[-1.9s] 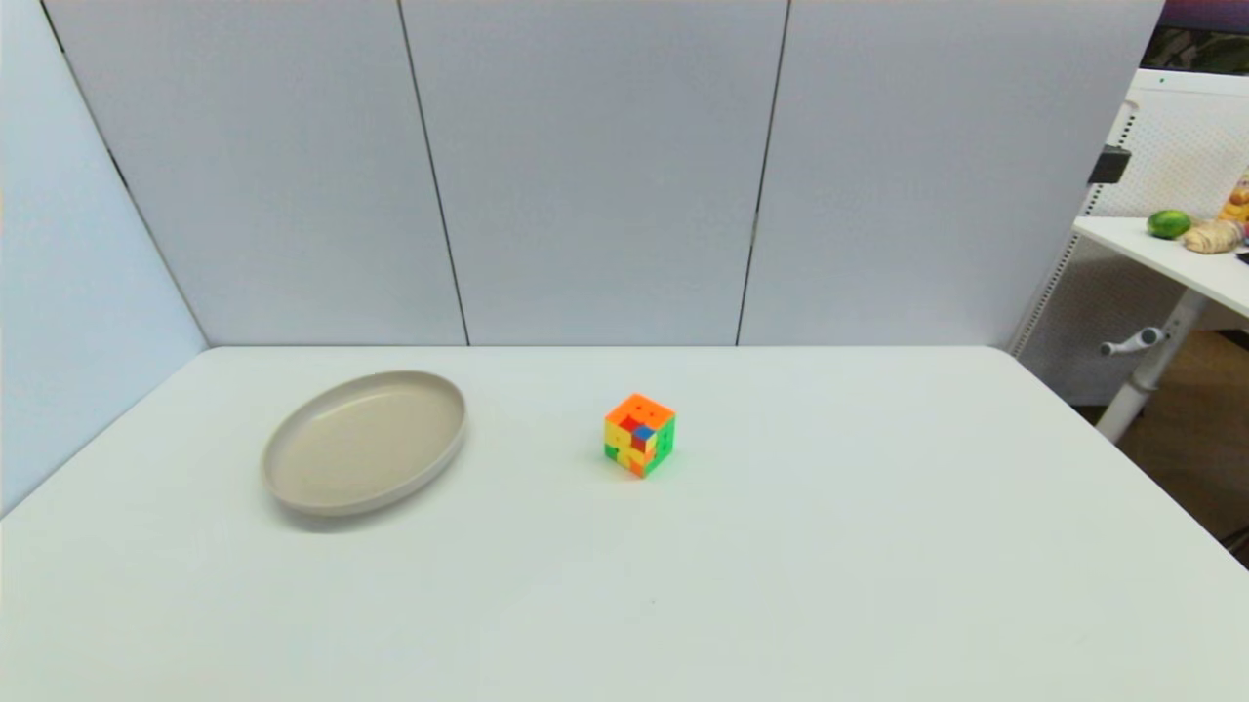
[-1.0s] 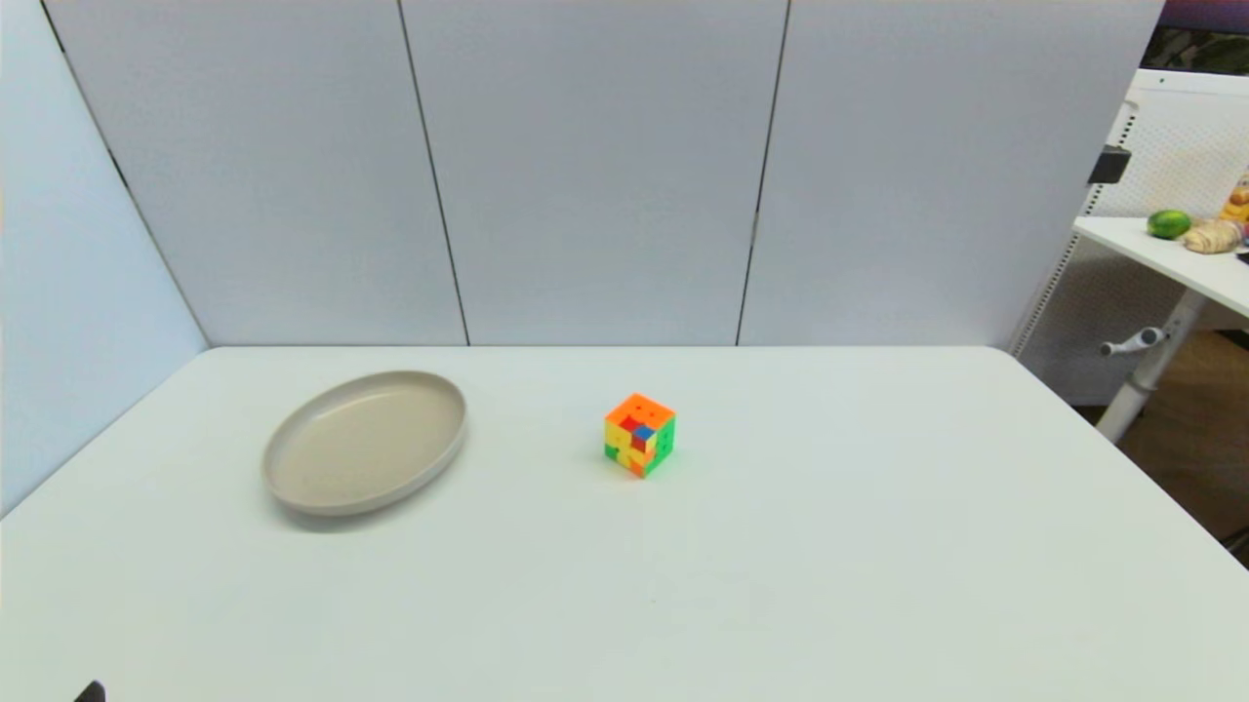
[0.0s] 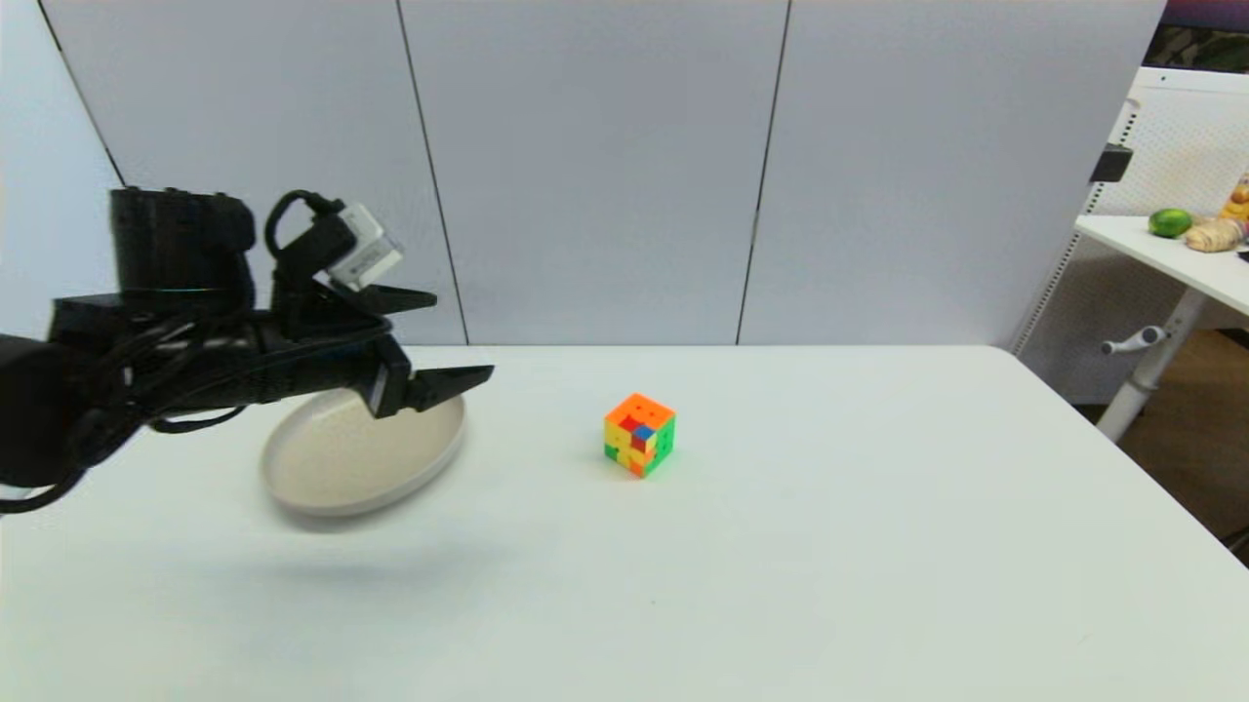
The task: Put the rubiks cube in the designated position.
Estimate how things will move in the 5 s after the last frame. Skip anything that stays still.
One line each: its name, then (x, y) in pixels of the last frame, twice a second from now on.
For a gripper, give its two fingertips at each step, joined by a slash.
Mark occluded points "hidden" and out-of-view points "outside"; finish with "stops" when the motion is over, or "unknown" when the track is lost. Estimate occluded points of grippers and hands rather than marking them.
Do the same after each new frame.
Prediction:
multicolored Rubik's cube: (640, 435) (640, 435) (640, 435) (640, 435) (640, 435) (640, 435) (640, 435) (640, 435) (640, 435) (640, 435) (605, 416)
black robot gripper: (437, 298)/(494, 369) (489, 326)/(538, 397) (542, 354)/(583, 426) (585, 376)/(621, 448) (591, 373)/(634, 443) (597, 368)/(646, 436) (596, 342)/(658, 407) (640, 366)/(698, 430) (633, 383)/(685, 440) (629, 400)/(669, 439) (596, 387)/(632, 421)

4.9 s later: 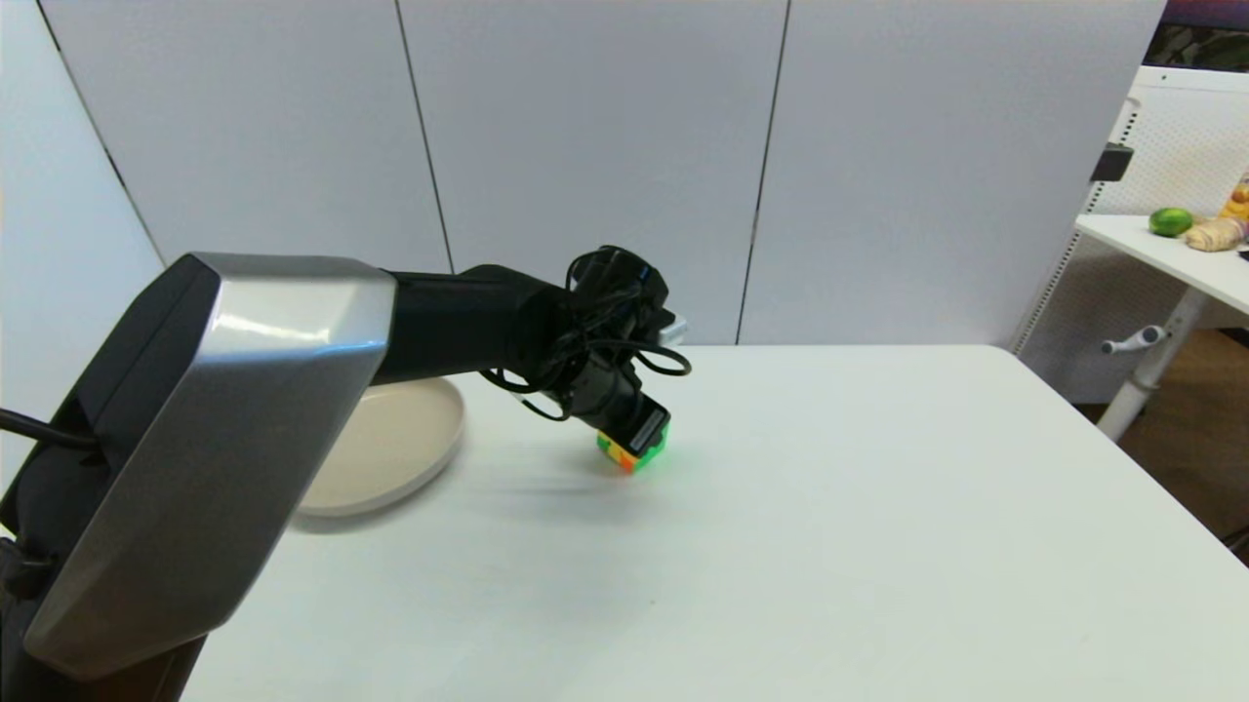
multicolored Rubik's cube: (632, 431) (528, 376) (424, 321) (305, 308) (205, 370) (208, 409) (230, 427) stops
black robot gripper: (623, 402)/(660, 437) (524, 345)/(557, 378) (425, 288)/(455, 320) (312, 273)/(338, 303) (216, 335)/(242, 362) (218, 371)/(244, 398) (233, 382)/(263, 414) (211, 361)/(246, 400) (53, 410)/(171, 429) outside outside

